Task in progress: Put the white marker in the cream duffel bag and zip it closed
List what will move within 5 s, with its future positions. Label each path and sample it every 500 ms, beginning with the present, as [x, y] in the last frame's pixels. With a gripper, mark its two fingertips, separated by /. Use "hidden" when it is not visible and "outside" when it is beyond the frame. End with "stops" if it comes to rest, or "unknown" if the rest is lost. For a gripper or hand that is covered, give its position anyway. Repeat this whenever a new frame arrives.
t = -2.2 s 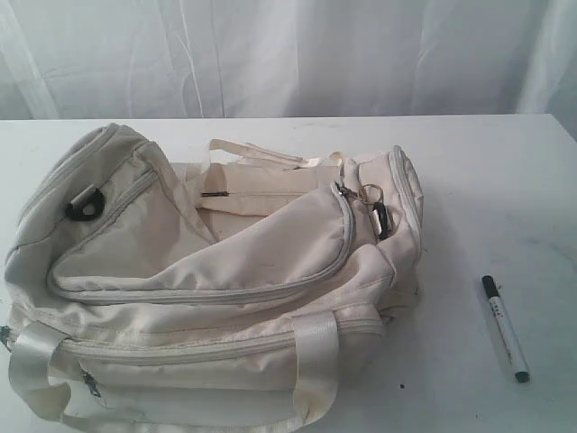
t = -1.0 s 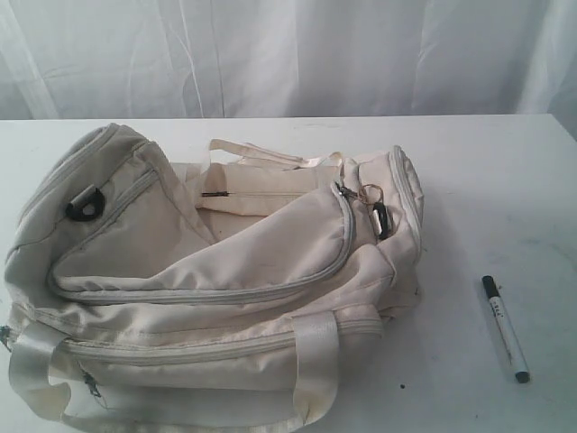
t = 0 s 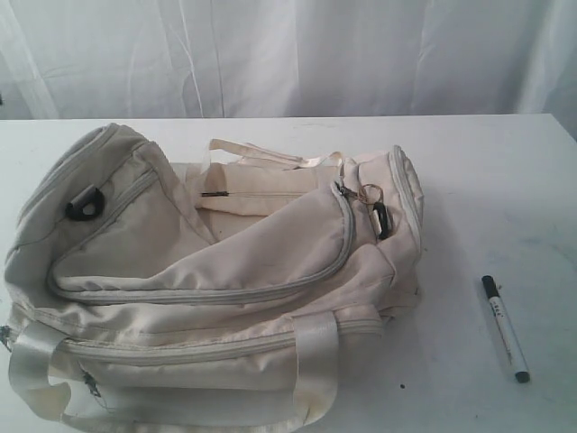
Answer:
cream duffel bag: [209, 278] [217, 279] [229, 283] stops
robot's left gripper: outside outside outside outside [78, 68]/[80, 68] [150, 127]/[178, 123] [249, 176]/[273, 195] [244, 147]/[272, 164] [230, 117]/[261, 132] stops
robot's right gripper: outside outside outside [515, 176]/[516, 176] [501, 167]/[502, 167] [404, 166]/[430, 171] [377, 160]/[410, 168] [345, 134]/[373, 140] [364, 185]/[393, 188] [358, 208]/[383, 211] [364, 204]/[365, 204]

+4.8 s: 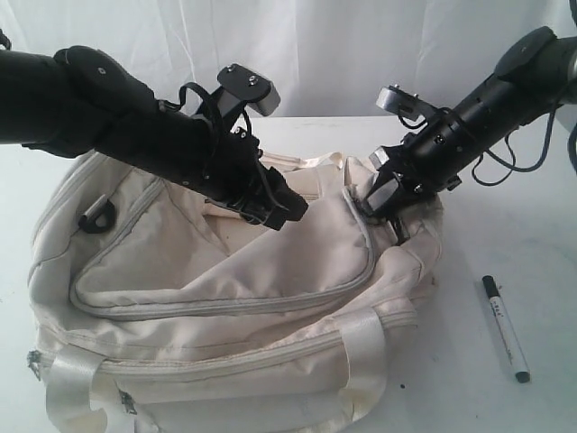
robot's left gripper: [230, 119]/[262, 133] [230, 119]/[262, 133] [230, 119]/[262, 133] [230, 119]/[262, 133] [220, 101]/[254, 115] [202, 74]/[238, 87] [226, 133]/[255, 138] [259, 123]/[281, 119] [279, 120]/[299, 107] [311, 139]/[332, 126] [320, 126]/[325, 124]
robot's right gripper: [361, 215]/[369, 216] [364, 199]/[364, 200] [356, 204]/[373, 208] [347, 214]/[364, 221] [348, 210]/[358, 214] [353, 206]/[354, 206] [360, 199]/[361, 200] [365, 201]/[365, 202] [352, 207]/[353, 207] [353, 208]/[354, 208] [355, 201]/[356, 201]

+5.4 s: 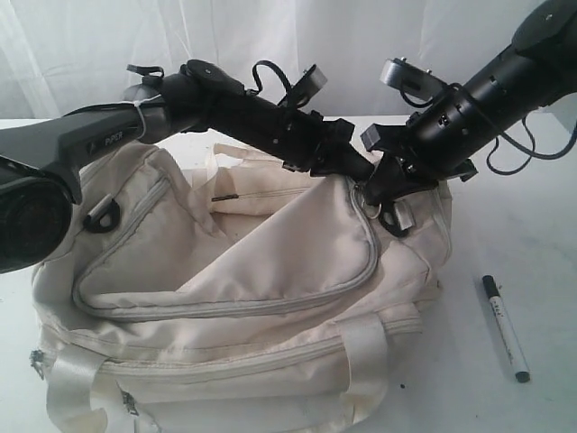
cream duffel bag: [235, 286] [233, 288] [227, 291] [224, 293] stops
robot's left gripper: [329, 110]/[333, 107] [333, 120]/[338, 117] [313, 121]/[336, 113] [293, 159]/[320, 157] [310, 120]/[336, 115] [322, 140]/[350, 143] [336, 131]/[338, 132] [336, 136]/[338, 136] [318, 103]/[321, 103] [308, 116]/[311, 116] [352, 153]/[380, 182]
robot's right gripper: [363, 203]/[364, 204] [358, 226]/[359, 227] [356, 255]/[357, 255] [356, 255]/[357, 255] [357, 256]/[358, 256] [358, 258]/[358, 258] [358, 257]/[358, 257] [356, 257]/[360, 257] [397, 190]/[417, 194] [414, 173]/[448, 181] [395, 196]/[414, 205]

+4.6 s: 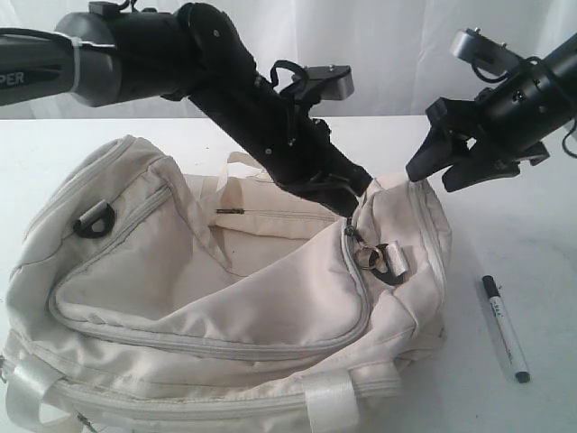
robot's left gripper: [320, 127]/[323, 127] [354, 172]/[377, 209] [328, 161]/[343, 202] [339, 145]/[352, 187] [357, 133]/[370, 175] [352, 165]/[355, 175] [339, 151]/[340, 156] [347, 173]/[349, 177] [349, 183]/[351, 188] [358, 177]/[360, 181] [364, 160]/[367, 163]
robot's right gripper: [404, 176]/[438, 187] [396, 196]/[413, 204] [403, 193]/[409, 196] [403, 193]/[409, 196] [403, 193]/[409, 196] [403, 193]/[409, 196] [404, 191]/[410, 193] [404, 184]/[409, 186] [395, 172]/[420, 181] [384, 158]/[411, 169] [366, 193]/[394, 203]

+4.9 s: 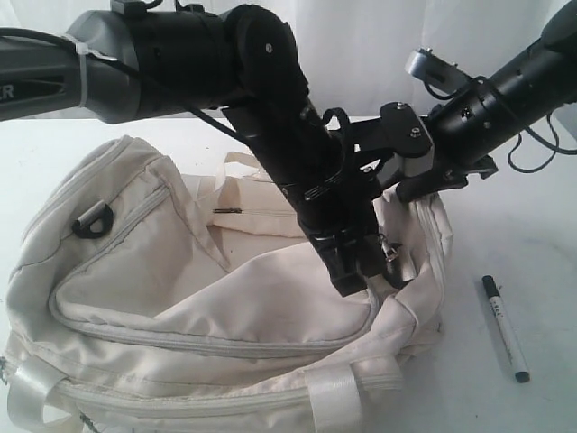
cream duffel bag: [223, 292] [223, 292] [221, 292] [215, 292] [225, 289] [232, 287] [233, 288] [233, 289] [232, 289] [231, 289] [239, 289]
robot's left gripper: [361, 168]/[363, 171] [367, 151]/[369, 154] [360, 167]/[363, 171] [338, 215]/[340, 219] [340, 215]/[342, 219] [294, 189]/[296, 192] [241, 241]/[243, 245] [244, 234]/[246, 238] [247, 230]/[249, 234] [258, 212]/[260, 216] [236, 204]/[239, 208]
robot's right gripper: [367, 187]/[395, 197] [369, 218]/[383, 223] [375, 220]/[377, 220] [359, 224]/[361, 225] [387, 199]/[388, 199] [405, 193]/[406, 194] [404, 192]/[406, 193] [399, 155]/[420, 167] [361, 226]/[390, 241] [325, 252]/[353, 266] [368, 276]/[369, 276]

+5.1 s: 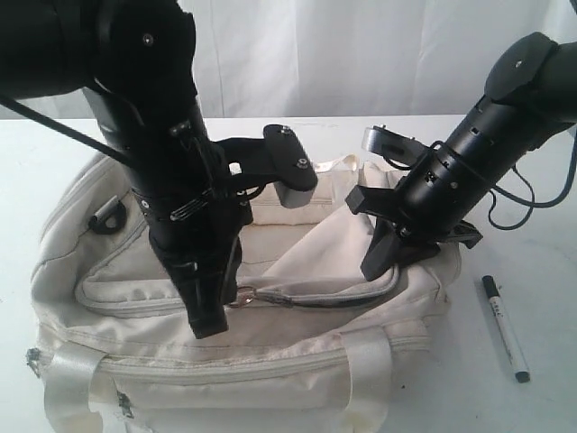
robot's left gripper: [222, 206]/[224, 210] [149, 221]/[151, 224] [49, 200]/[53, 203] [29, 213]/[32, 216] [41, 211]/[44, 214] [42, 211]/[45, 214] [46, 211]/[49, 214] [53, 204]/[56, 206] stops
robot's right gripper: [368, 276]/[369, 276] [369, 275]/[370, 275] [369, 274]/[370, 274] [371, 282]/[372, 282] [368, 285]/[387, 288] [395, 248]/[414, 245] [387, 216]/[424, 205] [304, 235]/[328, 210] [252, 268]/[271, 227] [246, 288]/[266, 247] [232, 308]/[254, 268]

